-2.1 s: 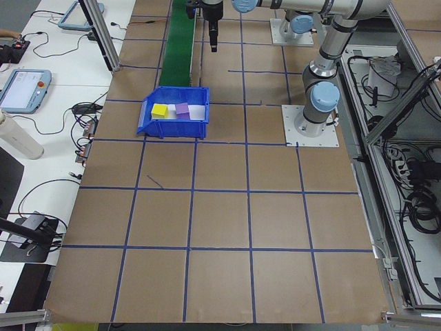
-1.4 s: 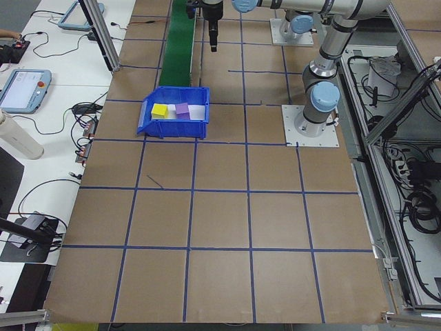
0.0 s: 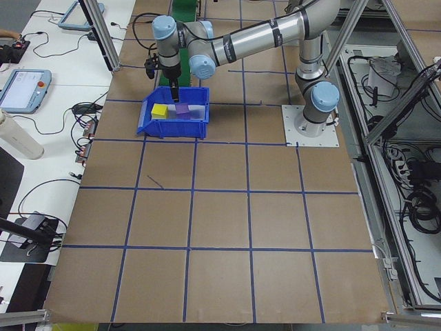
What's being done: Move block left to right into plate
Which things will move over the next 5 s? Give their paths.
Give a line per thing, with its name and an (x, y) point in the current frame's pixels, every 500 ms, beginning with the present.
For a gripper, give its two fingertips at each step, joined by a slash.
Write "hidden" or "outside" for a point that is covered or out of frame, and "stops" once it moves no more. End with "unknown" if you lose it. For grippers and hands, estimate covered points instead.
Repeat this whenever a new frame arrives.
yellow block: (160, 111) (160, 111) (160, 111) (160, 111) (160, 109) (164, 94) (168, 79) (171, 68) (173, 66) (176, 65) (177, 63)
right gripper: (176, 101)/(176, 91) (164, 111)/(165, 101) (158, 116)/(161, 105) (157, 117)/(159, 107) (157, 116)/(159, 106) (161, 100)/(163, 91) (165, 85)/(168, 76) (168, 75)/(170, 65) (168, 73)/(171, 63) (169, 71)/(172, 61) (169, 76)/(174, 65)

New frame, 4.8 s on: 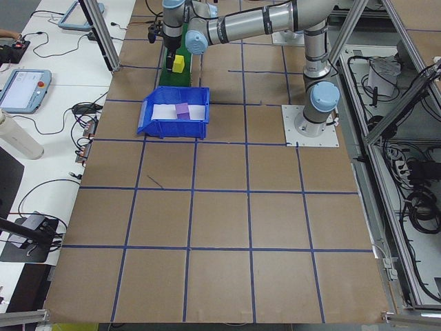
yellow block: (177, 63) hidden hidden hidden hidden (179, 43) (180, 40) hidden hidden hidden hidden
purple block: (182, 111) (182, 111) (182, 111) (182, 111) (182, 111) (182, 111) (182, 111) (179, 102) (175, 89) (171, 75) (173, 71)
right gripper: (169, 70)/(172, 59) (170, 87)/(177, 75) (172, 103)/(181, 91) (172, 109)/(185, 99) (172, 112)/(188, 104) (172, 114)/(191, 109) (173, 115)/(191, 110) (173, 107)/(186, 101) (172, 94)/(180, 87) (170, 81)/(174, 73) (172, 77)/(174, 69)

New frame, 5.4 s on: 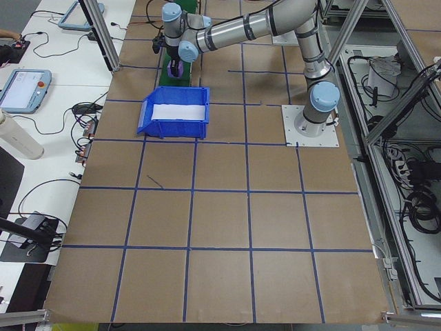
purple block: (175, 69) (177, 70) (177, 69) (177, 65) (178, 61) (178, 56) (179, 51) (180, 48) (180, 44) (180, 40) (181, 36)
right gripper: (174, 75)/(176, 67) (175, 75)/(177, 64) (183, 68)/(184, 56) (194, 56)/(194, 46) (205, 45)/(205, 35) (206, 47)/(206, 37) (205, 51)/(205, 41) stops

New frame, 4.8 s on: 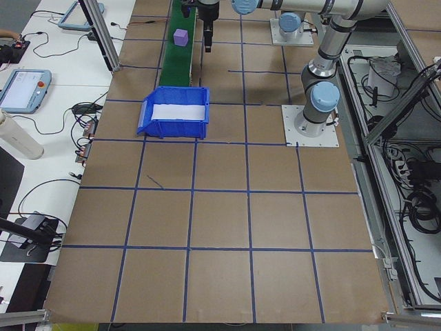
purple block: (181, 37) (181, 34) (181, 30) (182, 26) (183, 23) (183, 20) (183, 13) (183, 9) hidden hidden hidden

